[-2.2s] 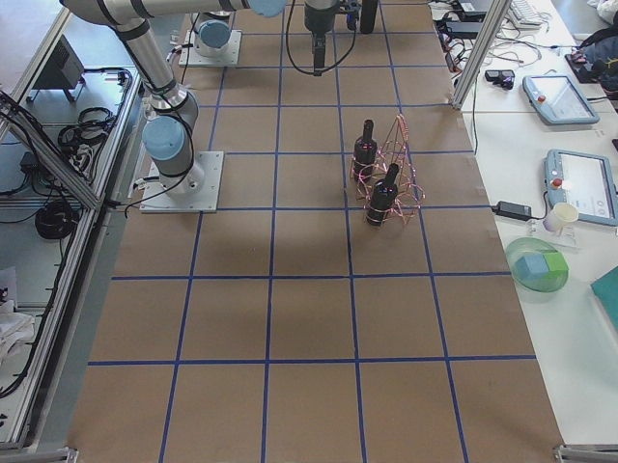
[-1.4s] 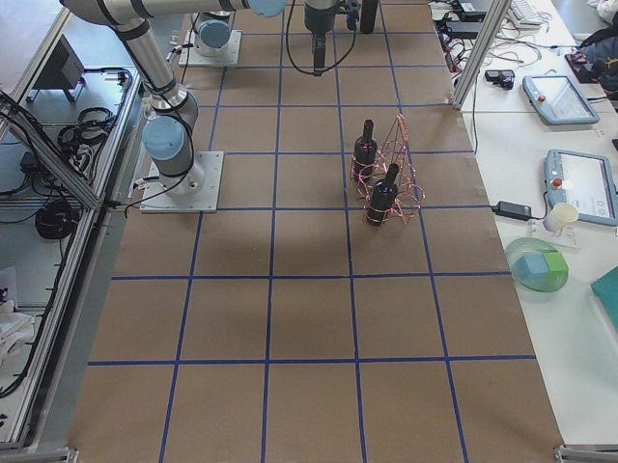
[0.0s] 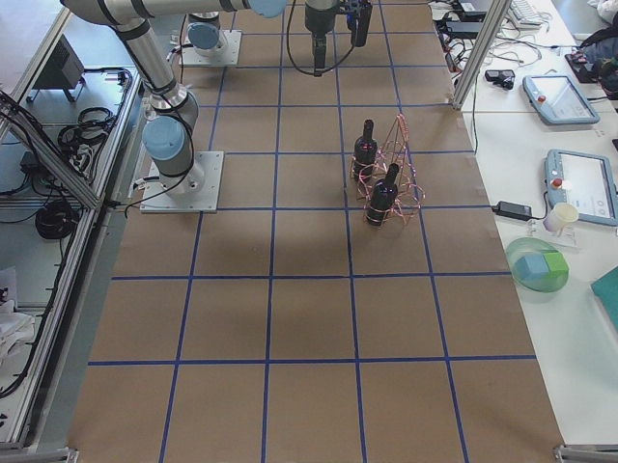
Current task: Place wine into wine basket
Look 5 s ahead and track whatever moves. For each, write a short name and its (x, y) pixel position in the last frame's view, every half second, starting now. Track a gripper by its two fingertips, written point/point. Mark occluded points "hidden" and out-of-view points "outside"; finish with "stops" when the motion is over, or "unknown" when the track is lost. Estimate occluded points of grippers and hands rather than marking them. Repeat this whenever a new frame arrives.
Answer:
dark wine bottle: (362, 21) (337, 52) (319, 73) stops
robot's left gripper: outside/(363, 1) (332, 26)/(331, 30) (321, 49)/(319, 53) (321, 50)/(319, 54) (320, 50)/(319, 55) (321, 50)/(320, 55) (324, 51)/(322, 56) (322, 52)/(320, 57) (322, 50)/(321, 55) (324, 48)/(322, 55) (329, 28)/(328, 36)

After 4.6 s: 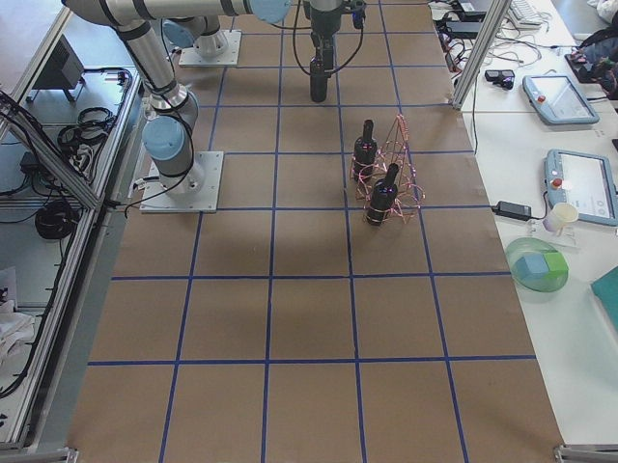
robot's left gripper: (324, 47)/(323, 54) (328, 22)/(327, 30) outside outside stops
robot's right gripper: (326, 57)/(328, 77) (322, 58)/(323, 78) (322, 57)/(324, 78) (322, 55)/(323, 75) (320, 38)/(319, 57) (323, 20)/(323, 35) (324, 26)/(324, 40) (322, 36)/(323, 50) (321, 40)/(321, 53) (323, 42)/(323, 55) (323, 45)/(323, 58)

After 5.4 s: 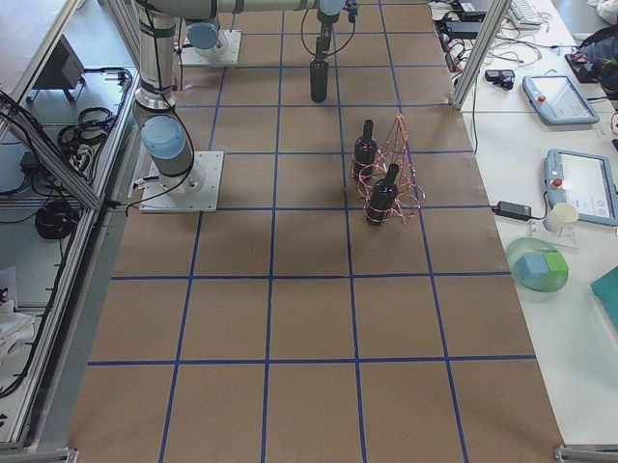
dark wine bottle: (319, 75) (319, 75) (320, 76) (322, 76) (323, 76) (325, 84) (326, 97) (328, 115) (335, 132) (354, 143) (367, 150)
robot's right gripper: (323, 46)/(323, 57) (321, 47)/(321, 58) (320, 49)/(320, 57) (320, 50)/(320, 56) (324, 52)/(324, 57) (326, 55)/(328, 61) (323, 65)/(326, 72) (326, 86)/(330, 93) (333, 104)/(339, 111) (353, 116)/(359, 123) (365, 123)/(371, 130)

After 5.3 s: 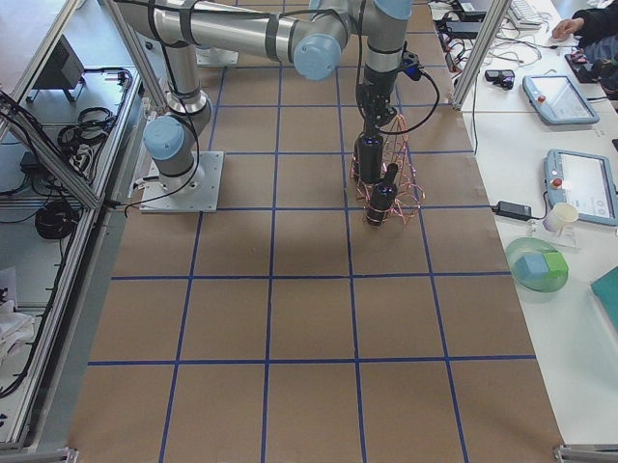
dark wine bottle: (371, 151) (373, 153) (375, 155) (374, 158) (374, 161) (374, 165) (375, 167) stops
robot's right gripper: (368, 125)/(374, 132) (373, 127)/(379, 134) (373, 129)/(380, 136) (372, 134)/(379, 141) (373, 138)/(379, 145) (374, 142)/(381, 149) (375, 144)/(382, 151) (376, 147)/(383, 154) (377, 150)/(383, 157) (375, 149)/(383, 159) (367, 126)/(386, 145)

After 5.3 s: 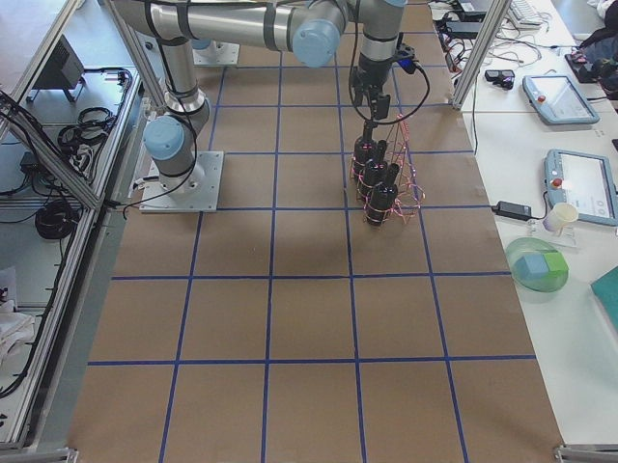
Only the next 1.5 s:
robot's right gripper: (357, 105)/(371, 125) (345, 72)/(345, 95) (336, 54)/(332, 76) (330, 56)/(327, 77)

